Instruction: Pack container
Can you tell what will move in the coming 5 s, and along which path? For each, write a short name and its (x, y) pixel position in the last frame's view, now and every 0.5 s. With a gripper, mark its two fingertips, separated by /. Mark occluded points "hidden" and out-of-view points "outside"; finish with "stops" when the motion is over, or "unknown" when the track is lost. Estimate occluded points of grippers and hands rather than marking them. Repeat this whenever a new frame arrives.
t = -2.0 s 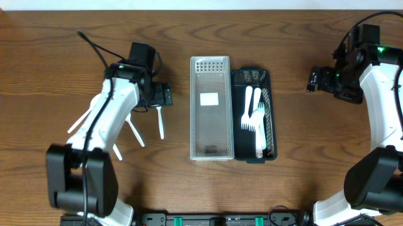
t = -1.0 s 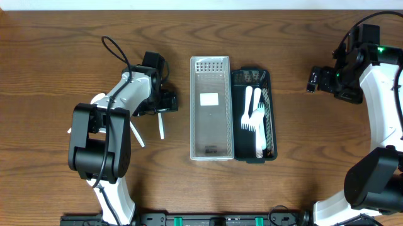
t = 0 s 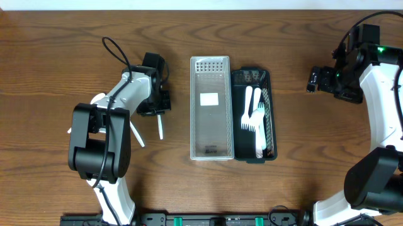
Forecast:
white plastic spoon: (159, 114) (170, 95) (201, 113) (212, 120) (208, 121) stops
white plastic spoon: (131, 126) (131, 126) (131, 126) (131, 126) (131, 126) (131, 126) (131, 126) (131, 126) (131, 124) (142, 117) (199, 109)
robot's left gripper: (158, 114)/(159, 113) (172, 89)/(173, 89) (215, 104)/(216, 104) (197, 104)/(213, 108) (97, 102)/(130, 90) (107, 120)/(134, 107) (116, 127)/(142, 116) (126, 124)/(135, 120) (130, 122)/(131, 122) (142, 110)/(143, 110) (199, 103)/(200, 103)

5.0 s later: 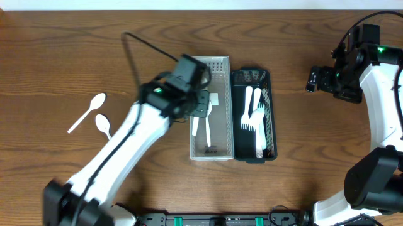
white plastic spoon: (199, 109) (208, 124) (217, 127) stops
white plastic spoon: (109, 137) (109, 137) (109, 137) (109, 137) (109, 137) (109, 137) (109, 137) (110, 136) (112, 130) (141, 127) (177, 125)
robot's left gripper: (199, 103)/(200, 103) (201, 113)/(215, 116) (147, 100)/(182, 101) (82, 121)/(111, 101) (92, 143)/(116, 123) (97, 146)/(122, 129) (103, 146)/(121, 133) (111, 142)/(114, 140) (113, 141)/(114, 140) (161, 98)/(162, 98) (213, 118)/(213, 118)
robot's right gripper: (306, 87)/(338, 96) (306, 87)/(338, 96) (306, 88)/(338, 95) (306, 88)/(338, 95) (306, 94)/(337, 101) stops

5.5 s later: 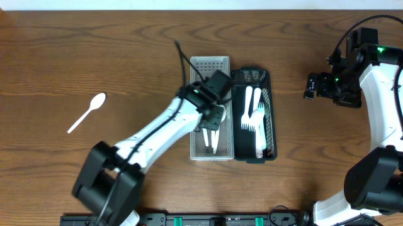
white plastic spoon: (87, 113) hidden (87, 113) (87, 113) (87, 113) (87, 113) (88, 113) (91, 115) (94, 116) (94, 116) (143, 90)
robot's left gripper: (199, 117)/(210, 120) (95, 96)/(115, 90) (61, 110)/(80, 97) (60, 100)/(92, 98) (78, 95)/(104, 107) (80, 106)/(104, 118) (87, 109)/(101, 117) (91, 115)/(99, 119) (95, 118)/(95, 118) (95, 114)/(96, 114) (138, 80)/(139, 80)

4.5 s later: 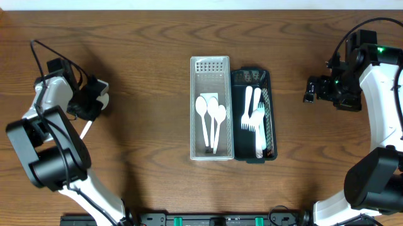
white plastic spoon: (94, 116) (143, 90) (191, 102) (201, 114) stops
robot's left gripper: (95, 114)/(96, 114) (138, 80)/(139, 80) (199, 101)/(200, 101) (195, 109)/(206, 109) (164, 82)/(191, 84) (102, 67)/(135, 58) (89, 79)/(125, 67) (100, 134)/(135, 126) (103, 144)/(137, 138) stops
robot's right gripper: (304, 100)/(335, 107) (303, 99)/(334, 107) (302, 99)/(333, 107) (302, 99)/(333, 107) (300, 91)/(331, 98) (276, 40)/(308, 37) (292, 58)/(328, 56) (303, 123)/(343, 121) (288, 140)/(321, 137) (286, 140)/(319, 137) (292, 131)/(328, 129)

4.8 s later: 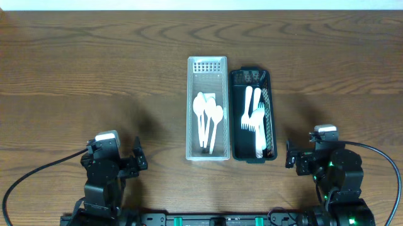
robot's left gripper: (103, 144)/(137, 139) (103, 144)/(137, 139) (103, 144)/(137, 139) (103, 144)/(137, 139) (103, 144)/(137, 139) (103, 144)/(137, 139) (103, 144)/(137, 139) (93, 146)/(127, 137) (95, 129)/(127, 121) (103, 130)/(135, 125) (103, 130)/(135, 125)
robot's right gripper: (287, 139)/(321, 137) (294, 123)/(330, 121) (291, 126)/(326, 125) stops

